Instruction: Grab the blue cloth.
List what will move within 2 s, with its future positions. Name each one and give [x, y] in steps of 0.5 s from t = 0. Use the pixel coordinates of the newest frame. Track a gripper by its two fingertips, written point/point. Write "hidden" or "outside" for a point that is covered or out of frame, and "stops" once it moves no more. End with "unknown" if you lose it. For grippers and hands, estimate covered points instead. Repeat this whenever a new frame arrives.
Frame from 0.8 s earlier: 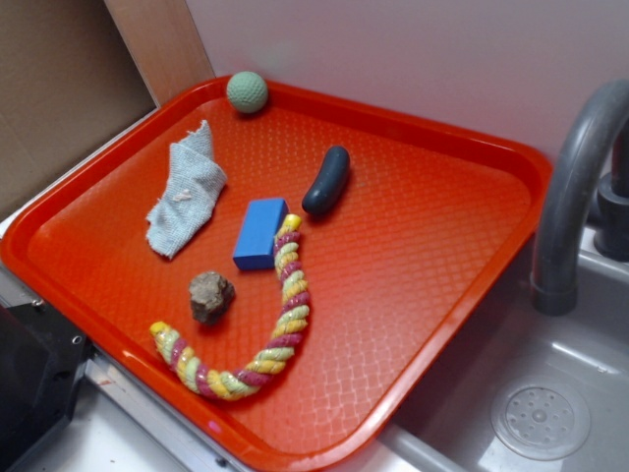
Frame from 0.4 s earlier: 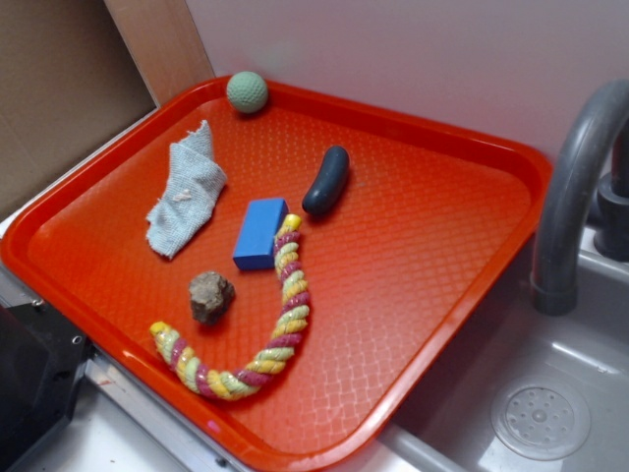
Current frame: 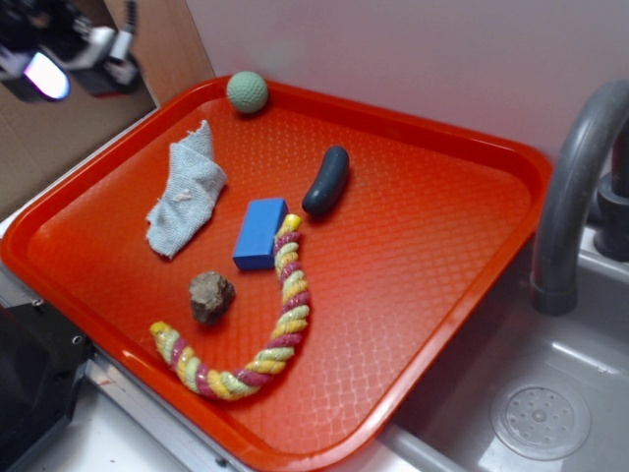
light blue cloth: [187, 192] [187, 192] [174, 188] [143, 180] [111, 171]
black robot gripper: [51, 98]/[116, 92] [108, 140]/[169, 142] [137, 161]/[190, 167] [124, 150]/[160, 156] [110, 139]/[130, 145]

